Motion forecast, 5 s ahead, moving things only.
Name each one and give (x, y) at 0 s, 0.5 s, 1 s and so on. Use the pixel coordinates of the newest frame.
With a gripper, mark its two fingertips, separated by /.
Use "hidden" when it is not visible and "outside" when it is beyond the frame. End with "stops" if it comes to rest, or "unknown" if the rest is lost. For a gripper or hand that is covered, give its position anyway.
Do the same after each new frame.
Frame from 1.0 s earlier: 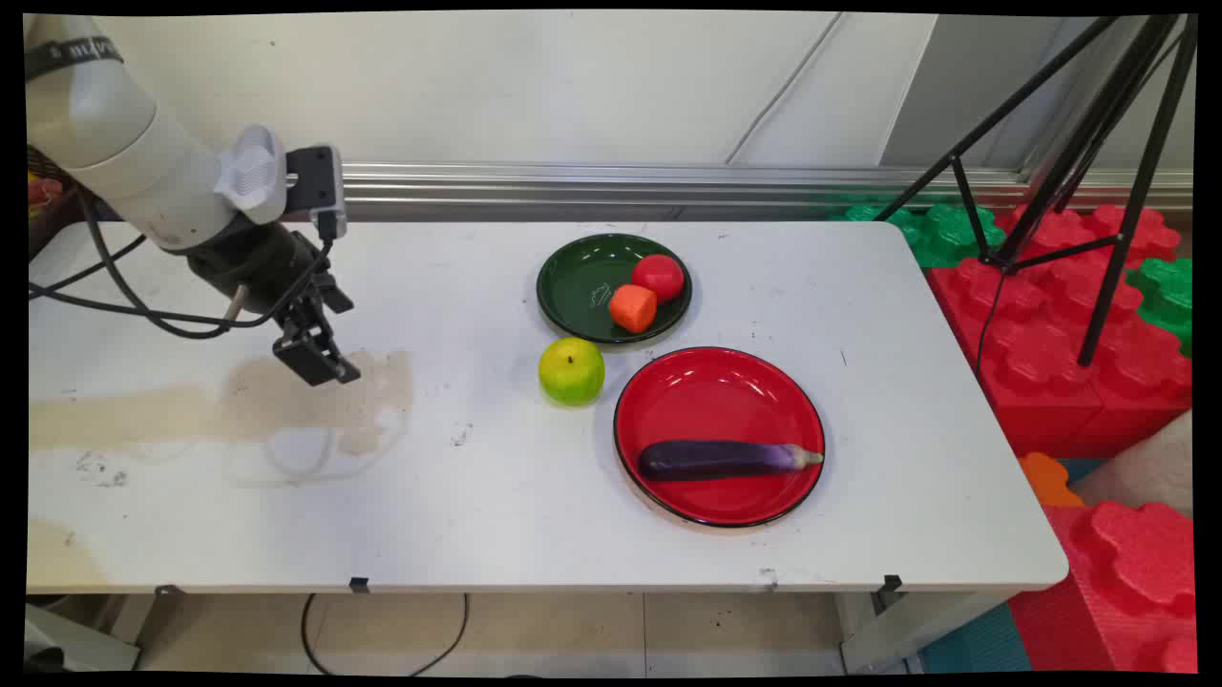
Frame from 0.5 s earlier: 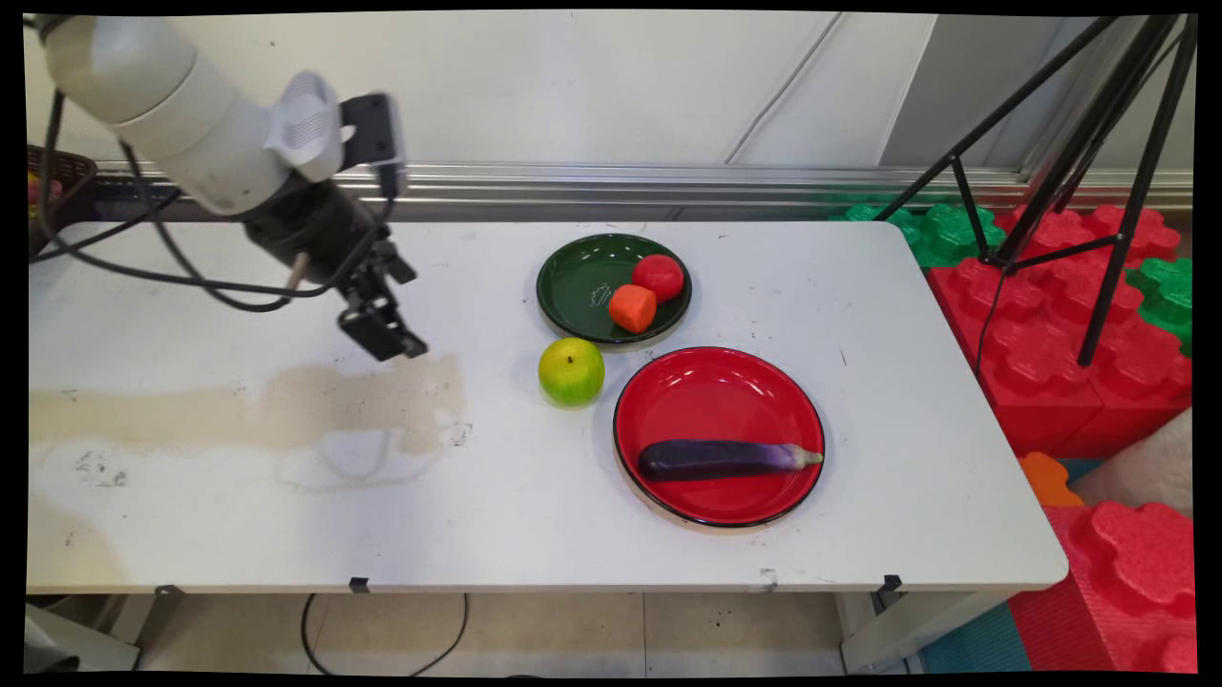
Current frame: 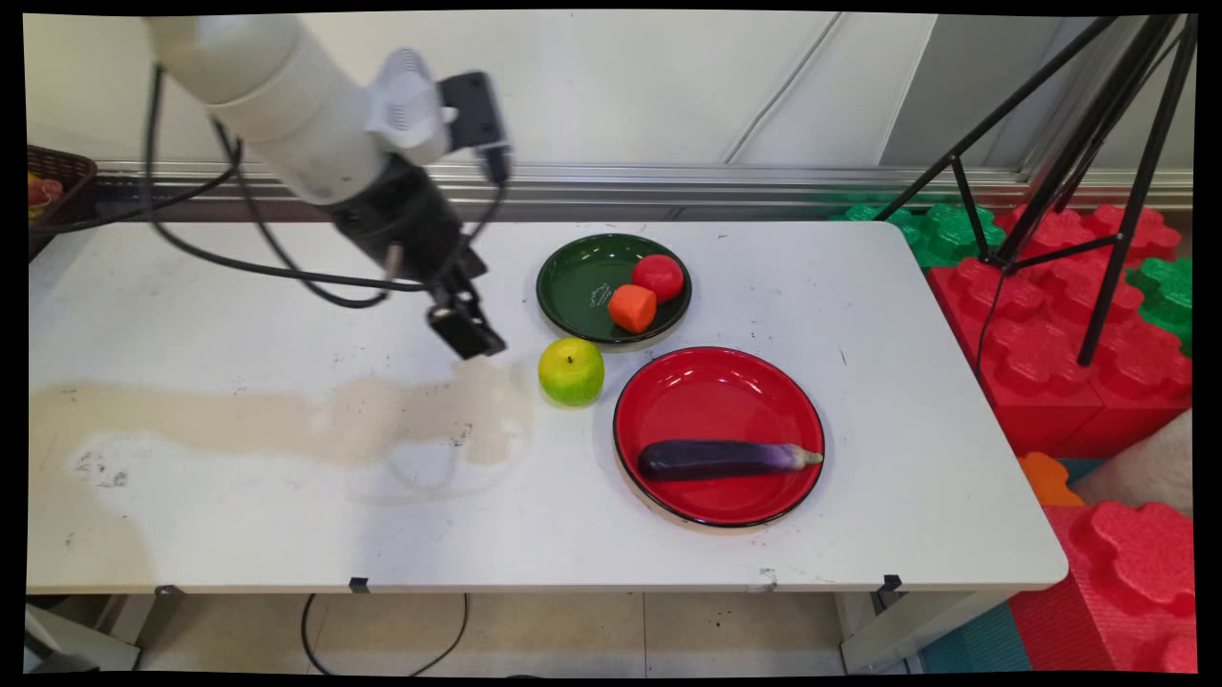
purple eggplant: (727, 458) (727, 458) (727, 458) (727, 458) (727, 458) (727, 458) (722, 433) (715, 401) (665, 333) (544, 272) (491, 263)
black robot gripper: (496, 349)/(479, 271) (581, 385)/(563, 309) (646, 424)/(632, 351) (689, 463)/(679, 392) (709, 476)/(701, 416) (724, 482)/(718, 435) (722, 457)/(714, 416) (715, 424)/(703, 387) (666, 354)/(650, 320) (550, 286)/(532, 255) (500, 276)/(481, 247)

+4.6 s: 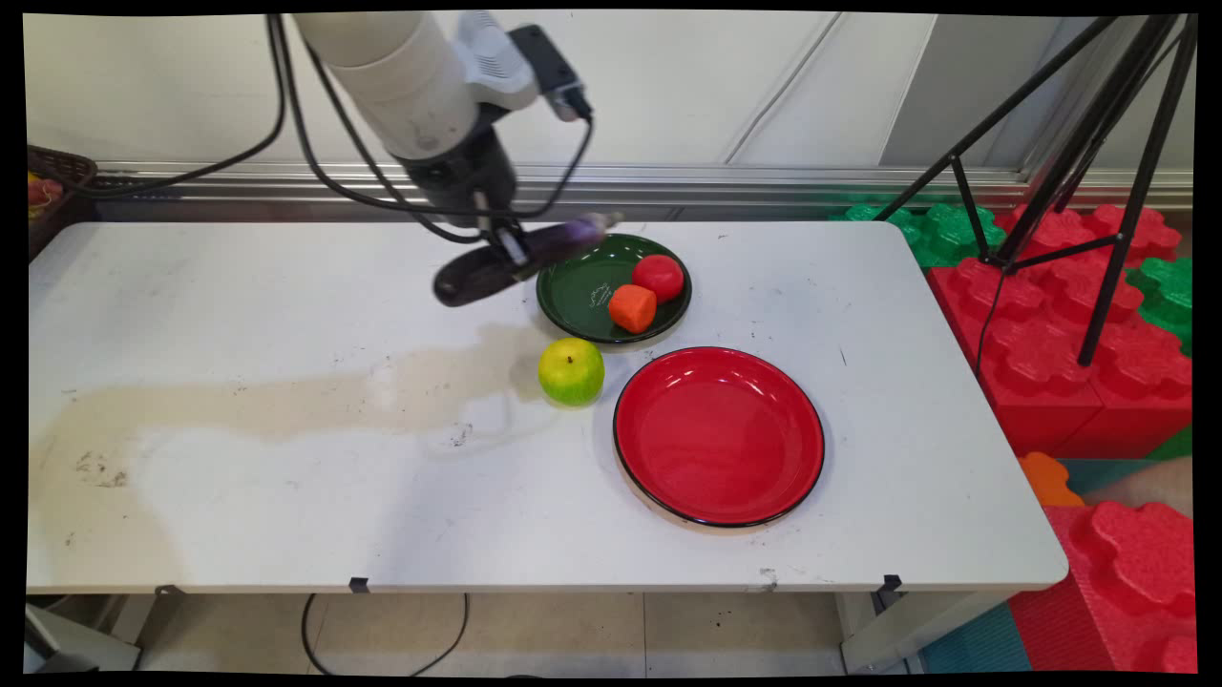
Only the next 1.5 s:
purple eggplant: (519, 260) (484, 264) (449, 269) (416, 273)
black robot gripper: (527, 273)/(508, 242) (493, 277)/(475, 248) (459, 281)/(441, 253) (428, 284)/(410, 258)

